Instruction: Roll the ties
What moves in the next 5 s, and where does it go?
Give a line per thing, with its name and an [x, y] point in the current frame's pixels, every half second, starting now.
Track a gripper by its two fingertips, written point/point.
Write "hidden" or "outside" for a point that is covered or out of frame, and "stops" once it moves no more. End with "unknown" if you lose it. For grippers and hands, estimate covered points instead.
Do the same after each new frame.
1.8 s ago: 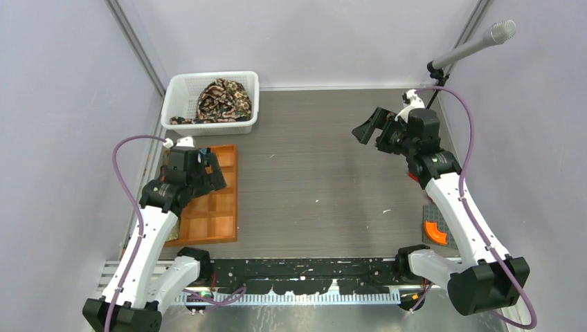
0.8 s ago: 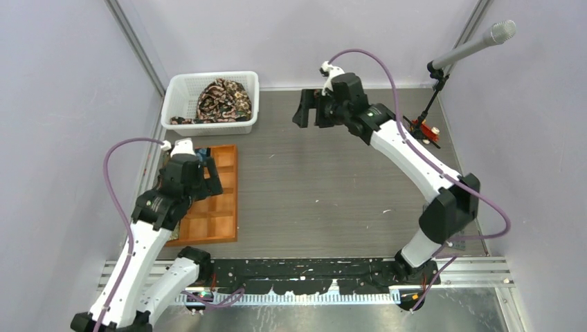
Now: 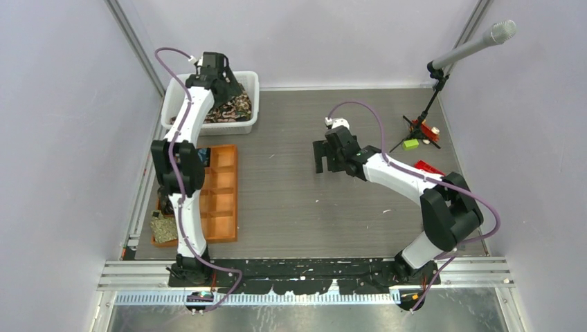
black tie with pink flowers: [221, 104] [221, 104] [221, 104] [222, 104] [218, 97] [210, 79] [211, 85] [217, 101] [220, 105] stops
brown patterned tie: [225, 103] [225, 103] [225, 103] [225, 103] [221, 102] [211, 95] [214, 98] [222, 106] stops
robot's left gripper: [217, 105]/[237, 94] [213, 110]/[226, 94] [209, 99]/[220, 82] [219, 93]/[220, 92] [214, 77]/[214, 76] [197, 39]/[197, 38] [199, 47]/[204, 39] [207, 70]/[208, 68] [201, 80]/[212, 63] [209, 105]/[216, 86] [207, 99]/[211, 80]

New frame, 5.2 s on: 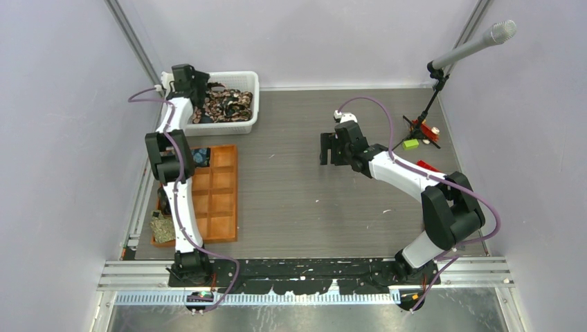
black tie with pink flowers: [223, 105] [223, 105] [223, 105] [223, 105] [223, 105] [223, 105] [223, 105] [223, 105] [219, 94] [217, 80] [245, 115]
robot's left gripper: [204, 95]/[208, 76] [201, 83]/[204, 65] [207, 100]/[209, 82] [203, 95]/[205, 77] [201, 97]/[202, 80] [202, 98]/[204, 81] [204, 106]/[206, 89] [203, 92]/[203, 83] [206, 87]/[206, 86] [216, 37]/[216, 37] [299, 112]/[300, 112]
robot's right gripper: [322, 157]/[343, 156] [322, 157]/[343, 156] [322, 157]/[343, 156] [322, 158]/[343, 156] [322, 157]/[342, 156] [321, 158]/[341, 156] [321, 158]/[341, 157] [321, 158]/[341, 156] [321, 158]/[340, 156] [326, 139]/[346, 138] [363, 117]/[385, 123]

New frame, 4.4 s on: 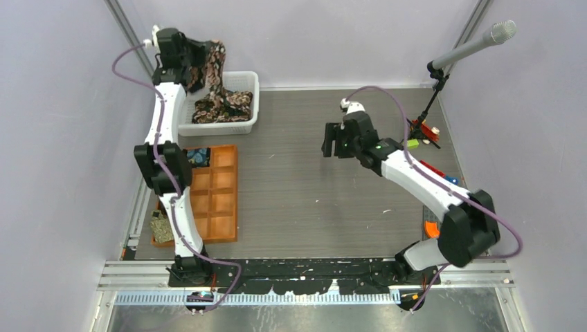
black tie with pink flowers: [213, 75] [241, 110] [270, 145] [296, 165] [316, 178] [316, 179] [316, 179] [316, 179] [317, 180] [318, 187] [318, 191]
robot's left gripper: [210, 45]/[211, 44] [289, 90]/[290, 90] [328, 180]/[329, 181] [341, 198]/[351, 204] [316, 184]/[341, 199] [261, 159]/[287, 162] [257, 147]/[280, 150] [258, 143]/[279, 146] [269, 146]/[270, 146] [268, 161]/[269, 161] [268, 165]/[269, 164]
robot's right gripper: [324, 148]/[343, 147] [357, 116]/[379, 121] [381, 131]/[402, 140] [390, 138]/[410, 149] [366, 151]/[387, 161] [325, 162]/[350, 163] [324, 169]/[347, 165] [322, 177]/[342, 171] [323, 179]/[340, 174] [321, 183]/[337, 178] [327, 195]/[334, 191]

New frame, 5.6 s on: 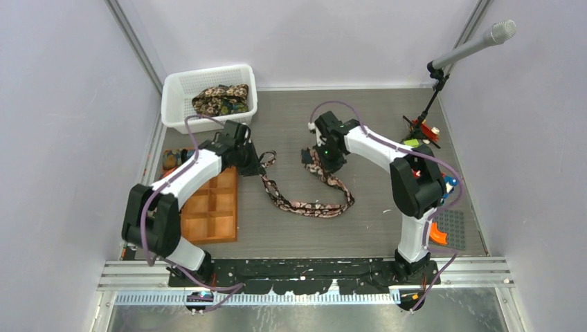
black tie with pink flowers: [309, 188] [315, 167] [311, 161] [308, 174] [312, 173] [315, 172] [317, 172] [322, 172] [326, 171] stops
robot's left gripper: [263, 172]/[264, 172] [263, 193]/[264, 192] [259, 211]/[263, 207] [251, 220]/[264, 211] [249, 198]/[265, 193] [263, 185]/[278, 184] [269, 203]/[282, 201] [278, 219]/[291, 218] [272, 237]/[291, 236] [245, 227]/[269, 225] [250, 218]/[278, 224]
robot's right gripper: [327, 175]/[327, 175] [325, 122]/[325, 122] [326, 117]/[328, 118] [330, 123]/[337, 126] [341, 128]/[353, 132] [327, 142]/[337, 144] [332, 154]/[339, 155] [344, 146]/[350, 148] [345, 146]/[350, 148] [340, 144]/[348, 146] [348, 123]/[358, 125]

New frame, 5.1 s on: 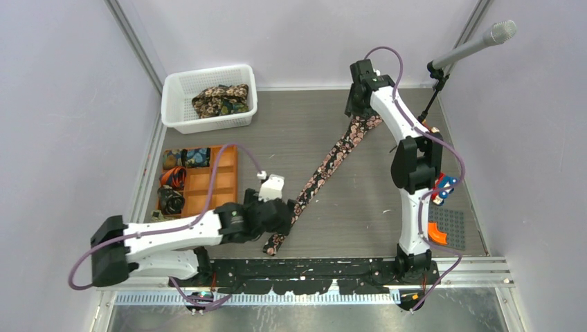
robot's left gripper: [260, 211]/[288, 219] [279, 201]/[304, 210] [283, 203]/[307, 213] [283, 205]/[307, 214] [284, 204]/[307, 213] [284, 204]/[306, 212] [284, 204]/[306, 212] [284, 204]/[303, 210] [280, 199]/[299, 205] [270, 198]/[296, 204] [251, 216]/[276, 216]
robot's right gripper: [351, 116]/[361, 118] [359, 116]/[369, 119] [355, 114]/[364, 116] [356, 120]/[359, 120] [356, 119]/[357, 120] [363, 118]/[364, 118] [368, 116]/[369, 116] [371, 119]/[372, 120] [372, 118]/[375, 119] [362, 116]/[375, 121] [321, 141]/[336, 143]

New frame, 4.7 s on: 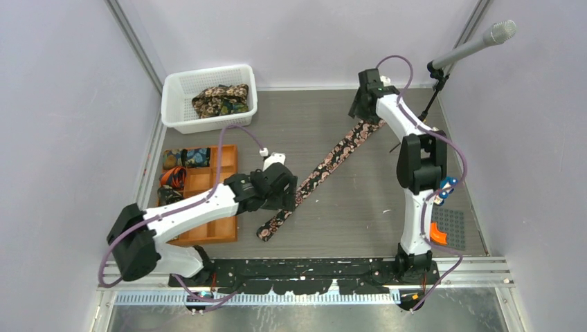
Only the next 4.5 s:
robot's left gripper: [266, 200]/[292, 203] [245, 221]/[269, 221] [244, 221]/[268, 221] [244, 221]/[267, 220] [243, 221]/[266, 221] [247, 215]/[270, 212] [252, 213]/[274, 211] [255, 211]/[275, 210] [261, 210]/[275, 211] [269, 222]/[281, 222]
robot's right gripper: [354, 118]/[368, 123] [305, 177]/[320, 178] [301, 192]/[314, 194] [299, 188]/[310, 190] [298, 185]/[307, 187] [302, 168]/[310, 171] [302, 180]/[310, 183] [316, 182]/[325, 184] [318, 203]/[323, 205] [305, 196]/[307, 198]

